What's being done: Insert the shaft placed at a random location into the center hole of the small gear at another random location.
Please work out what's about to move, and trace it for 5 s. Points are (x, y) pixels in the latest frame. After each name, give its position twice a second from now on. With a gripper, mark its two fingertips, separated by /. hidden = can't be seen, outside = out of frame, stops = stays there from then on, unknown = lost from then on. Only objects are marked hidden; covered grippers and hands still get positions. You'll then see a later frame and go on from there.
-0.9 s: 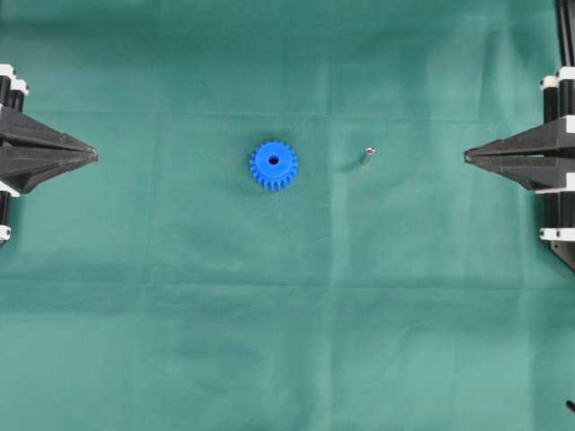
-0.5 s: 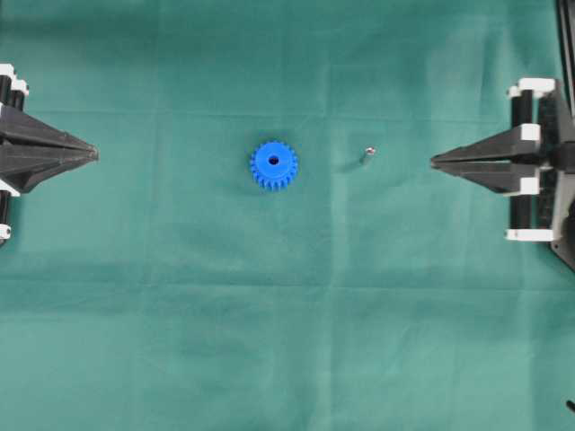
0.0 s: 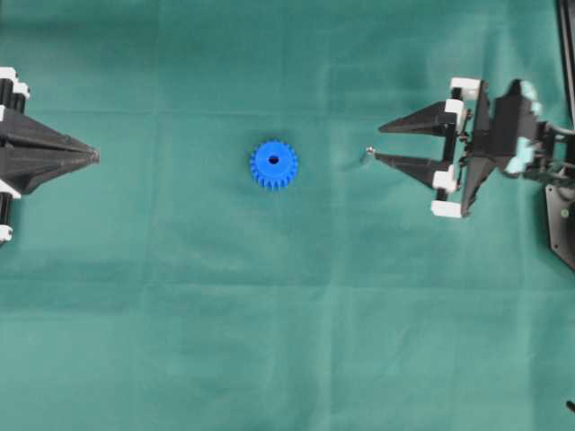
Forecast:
small metal shaft: (367, 156) (367, 156) (367, 156) (368, 154) (369, 147) (363, 148) (320, 153) (278, 159) (269, 158) (268, 155) (268, 153)
robot's right gripper: (371, 150)/(381, 107) (356, 149)/(369, 114) (358, 147)/(368, 120) (360, 141)/(365, 127) (364, 131)/(369, 116) (357, 134)/(361, 118) (280, 145)/(283, 129) (255, 146)/(258, 129) (257, 153)/(260, 137) (255, 151)/(258, 135) (252, 139)/(255, 122)

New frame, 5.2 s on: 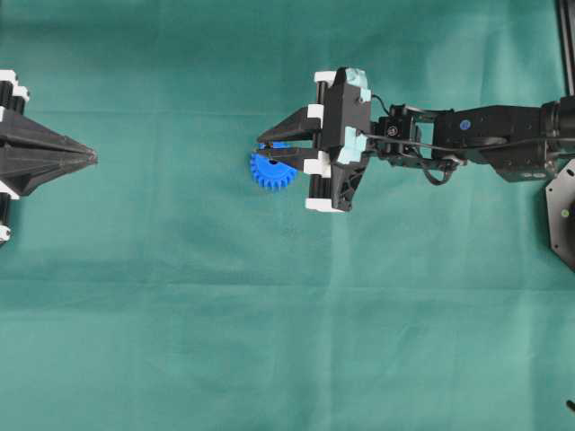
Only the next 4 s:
small metal shaft: (269, 153) (271, 155) (272, 158) (273, 162) stops
robot's right gripper: (253, 138)/(256, 121) (256, 141)/(259, 125) (258, 143)/(261, 127) (259, 148)/(262, 133) (260, 150)/(263, 136) (256, 167)/(267, 120) (257, 157)/(268, 108) (325, 162)/(334, 109) (372, 166)/(381, 112)

